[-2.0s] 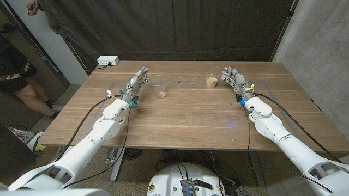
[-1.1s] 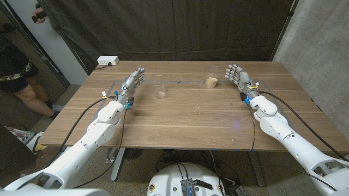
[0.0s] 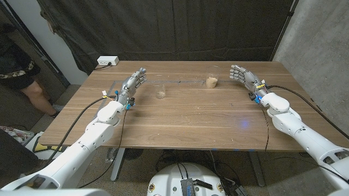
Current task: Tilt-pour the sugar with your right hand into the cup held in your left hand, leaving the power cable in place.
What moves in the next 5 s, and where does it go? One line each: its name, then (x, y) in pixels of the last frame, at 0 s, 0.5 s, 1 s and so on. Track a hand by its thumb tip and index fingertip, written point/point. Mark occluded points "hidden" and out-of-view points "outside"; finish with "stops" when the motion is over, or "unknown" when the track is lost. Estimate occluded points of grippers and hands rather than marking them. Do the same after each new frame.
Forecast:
right robot hand: (236, 66)/(231, 66) (237, 67)/(235, 66) (238, 70)/(239, 66) (238, 75)/(240, 68) (237, 79)/(240, 71) (236, 82)/(239, 72) (234, 82)/(239, 72) (231, 82)/(236, 72) (227, 82)/(232, 72) (223, 81)/(228, 71) (220, 80)/(225, 71)

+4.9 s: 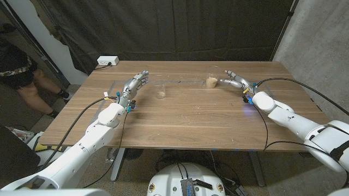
right robot hand: (220, 80)/(225, 71) (218, 80)/(224, 71) (215, 79)/(222, 70) (214, 79)/(221, 71) (212, 79)/(220, 71) (211, 79)/(219, 71) (208, 78)/(216, 70) (205, 77)/(213, 70) (203, 76)/(211, 69) stops

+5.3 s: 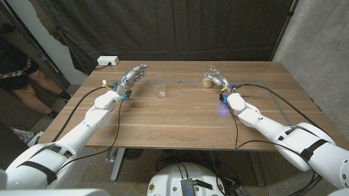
clear plastic cup with sugar: (209, 76) (210, 75) (212, 75) (214, 73) (217, 71) stops
left robot hand: (142, 64)/(147, 65) (143, 64)/(147, 65) (143, 64)/(147, 65) (143, 65)/(147, 66) (143, 66)/(147, 67) (141, 68)/(145, 68) (139, 70)/(143, 70) (136, 72)/(141, 72) (135, 73)/(139, 73) (136, 75)/(140, 73) (137, 78)/(138, 74)
right robot hand: (204, 75)/(210, 69) (205, 73)/(211, 68) (206, 72)/(212, 67) (209, 70)/(214, 65) (213, 67)/(217, 63) (214, 67)/(217, 63) (215, 66)/(218, 63) (215, 66)/(218, 63) (214, 67)/(218, 64) stops

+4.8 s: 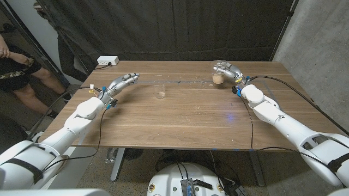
left robot hand: (137, 77)/(139, 74) (137, 80)/(136, 74) (136, 83)/(134, 74) (136, 87)/(132, 75) (139, 89)/(136, 76) (145, 89)/(142, 77) (149, 90)/(147, 78) (153, 90)/(151, 78) (157, 89)/(154, 78) (160, 89)/(158, 78) (164, 89)/(161, 80)

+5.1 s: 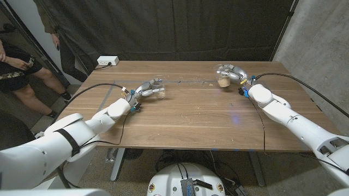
clear plastic cup with sugar: (223, 75) (224, 76) (225, 76) (225, 77) (226, 77) (228, 75) (231, 73) (234, 70) (237, 67) (238, 65) (240, 62)
empty clear plastic cup: (159, 87) (164, 88) (164, 87) (164, 86) (164, 85) (165, 81) (167, 77) (167, 72) (166, 69) stops
left robot hand: (164, 89)/(162, 80) (168, 88)/(165, 80) (169, 89)/(165, 81) (169, 88)/(165, 82) (169, 88)/(166, 82) (171, 84)/(167, 78) (172, 80)/(169, 73) (172, 76)/(169, 68) (171, 72)/(168, 66) stops
right robot hand: (217, 72)/(219, 68) (218, 73)/(221, 69) (219, 73)/(221, 70) (220, 73)/(222, 70) (221, 74)/(222, 70) (223, 72)/(225, 68) (226, 69)/(228, 66) (230, 66)/(232, 62) (232, 62)/(235, 59) (234, 60)/(236, 57) (235, 57)/(238, 54)
seated person's left hand: (27, 63)/(29, 68) (27, 63)/(30, 67) (28, 64)/(32, 68) (27, 63)/(30, 68) (27, 64)/(30, 67) (27, 65)/(30, 68) (26, 66)/(29, 69) (28, 64)/(31, 67) (32, 59)/(34, 62) stops
seated person's right hand: (5, 56)/(4, 61) (5, 56)/(4, 61) (6, 55)/(5, 61) (6, 56)/(4, 61) (5, 56)/(3, 62) outside outside outside (8, 52)/(4, 56) (13, 54)/(9, 60) (9, 54)/(7, 59)

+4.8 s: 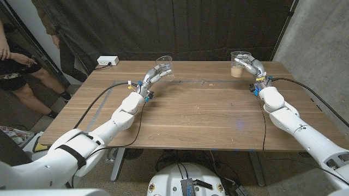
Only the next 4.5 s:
clear plastic cup with sugar: (239, 64) (241, 60) (242, 54) (242, 48) (240, 42) (236, 38) (230, 37) (225, 38) (221, 42) (218, 45)
empty clear plastic cup: (166, 69) (169, 69) (170, 70) (172, 71) (174, 71) (175, 72) (176, 72) (178, 72) (181, 73) (185, 73)
left robot hand: (171, 71)/(168, 65) (173, 71)/(171, 66) (175, 72)/(173, 66) (177, 72)/(175, 67) (179, 73)/(177, 68) (180, 73)/(178, 68) (181, 74)/(179, 69) (183, 74)/(181, 69) (186, 75)/(185, 69) (189, 75)/(188, 70)
right robot hand: (235, 59)/(238, 56) (236, 54)/(239, 51) (238, 48)/(240, 45) (237, 43)/(239, 40) (235, 38)/(237, 35) (230, 33)/(233, 30) (224, 33)/(227, 29) (218, 35)/(221, 30) (213, 39)/(217, 34) (210, 43)/(213, 38)
seated person's left hand: (31, 59)/(35, 63) (29, 61)/(32, 65) (26, 61)/(28, 65) (26, 62)/(29, 66) (29, 59)/(32, 64) (29, 57)/(33, 62) (29, 59)/(32, 63) stops

